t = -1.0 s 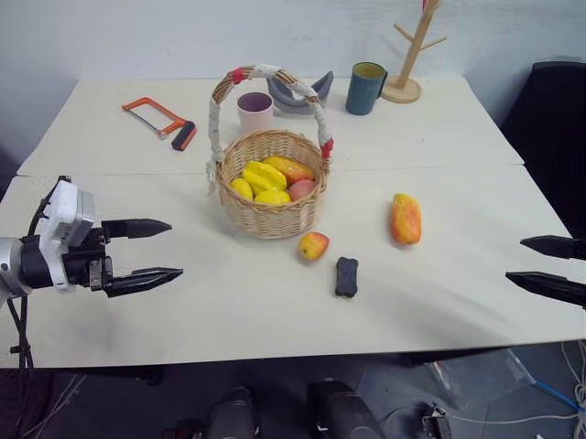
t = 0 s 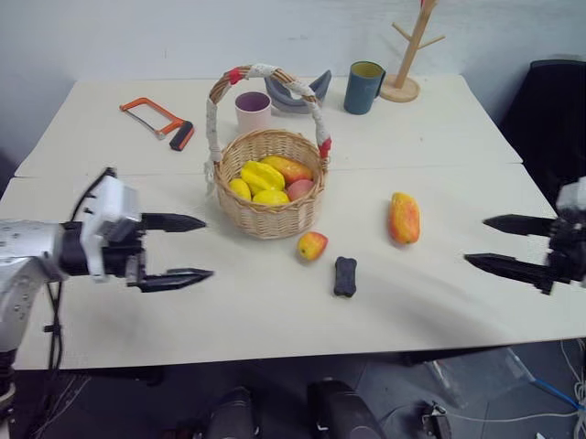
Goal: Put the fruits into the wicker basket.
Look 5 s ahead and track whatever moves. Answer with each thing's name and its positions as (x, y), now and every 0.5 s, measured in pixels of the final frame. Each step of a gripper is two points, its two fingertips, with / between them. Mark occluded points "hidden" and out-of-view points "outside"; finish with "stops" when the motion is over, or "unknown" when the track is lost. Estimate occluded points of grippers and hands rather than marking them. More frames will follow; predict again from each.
dark grey sponge eraser: (345, 277) (344, 276) (343, 276) (336, 276) (401, 279) (466, 281) (493, 282) hidden (493, 282) hidden (493, 282)
small red-yellow mango: (312, 245) (312, 245) (312, 245) (312, 245) (312, 245) (312, 245) (312, 245) (312, 245) (307, 226) (287, 139) (273, 185)
left gripper: (207, 224)/(215, 273) (236, 239)/(239, 291) (251, 244)/(252, 297) (254, 242)/(255, 296) (268, 230)/(270, 284) (282, 217)/(284, 271) (264, 205)/(268, 259) (245, 202)/(251, 254) (241, 196)/(251, 248) (230, 182)/(244, 231) (245, 174)/(259, 225)
right gripper: (482, 221)/(463, 257) (404, 232)/(402, 270) (343, 247)/(358, 284) (326, 269)/(339, 285) (402, 265)/(399, 286) (479, 261)/(459, 288) (461, 221)/(439, 255) (321, 209)/(306, 244) (308, 215)/(293, 240) (295, 129)/(268, 159) (307, 173)/(283, 186)

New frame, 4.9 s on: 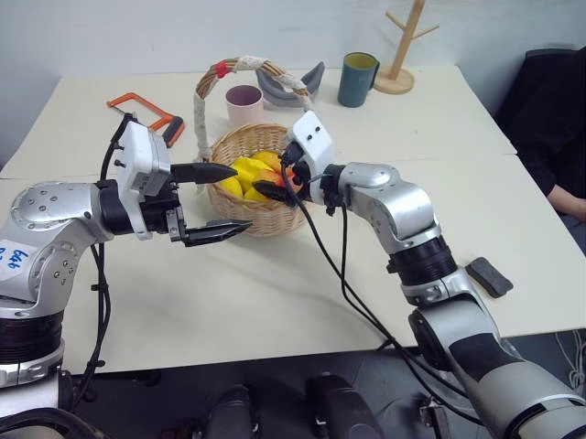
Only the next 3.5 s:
small red-yellow mango: (272, 183) (278, 192) (278, 192) (278, 192) (278, 192) (273, 193) (277, 192) (291, 189)
long orange papaya: hidden (398, 214) (398, 214) (346, 206) (270, 181) (240, 178) (239, 175) (255, 165)
wicker basket with handle: (260, 166) (260, 166) (260, 166) (260, 166) (260, 166) (256, 165) (261, 161) (281, 153)
left gripper: (238, 172)/(253, 222) (275, 182)/(284, 237) (282, 177)/(288, 232) (240, 172)/(253, 221) (223, 169)/(241, 216) (230, 160)/(248, 210) (240, 152)/(258, 203) (244, 152)/(260, 201)
right gripper: (272, 170)/(252, 184) (445, 185)/(407, 197) (415, 205)/(386, 213) (354, 207)/(333, 224) (281, 171)/(260, 181) (310, 155)/(282, 171) (332, 141)/(307, 161) (335, 138)/(333, 162)

